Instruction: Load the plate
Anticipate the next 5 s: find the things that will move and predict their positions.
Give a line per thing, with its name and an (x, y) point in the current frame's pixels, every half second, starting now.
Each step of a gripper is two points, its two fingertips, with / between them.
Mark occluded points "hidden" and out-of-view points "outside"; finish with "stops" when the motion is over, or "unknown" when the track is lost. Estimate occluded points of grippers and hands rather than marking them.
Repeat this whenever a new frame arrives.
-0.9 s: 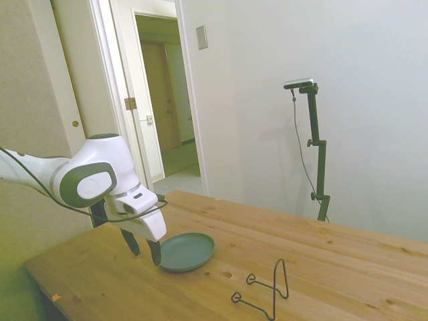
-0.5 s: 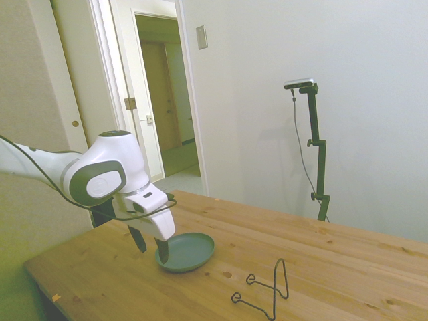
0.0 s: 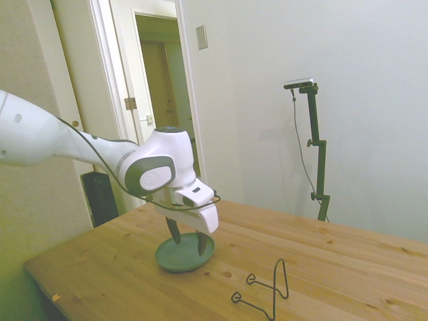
green plate: (185, 252) (185, 252) (185, 252) (185, 252) (184, 252) (181, 251) (180, 251) (181, 254) (187, 256) (211, 260) (232, 257)
gripper: (200, 251)/(180, 241) (215, 255)/(194, 243) (216, 261)/(195, 249) (214, 261)/(192, 249) (209, 259)/(191, 249) (205, 258)/(196, 253) (203, 257)/(202, 256) (205, 257)/(205, 257) (208, 249)/(208, 249) (226, 252)/(226, 252) (240, 246)/(240, 246)

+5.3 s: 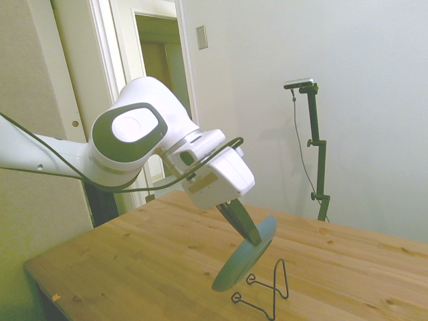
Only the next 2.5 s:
green plate: (244, 253) (267, 245) (265, 245) (263, 249) (261, 254) (258, 257)
gripper: (255, 238)/(255, 238) (275, 224)/(275, 224) (273, 225)/(273, 225) (270, 227)/(270, 227) (266, 230)/(266, 230) (264, 237)/(264, 237)

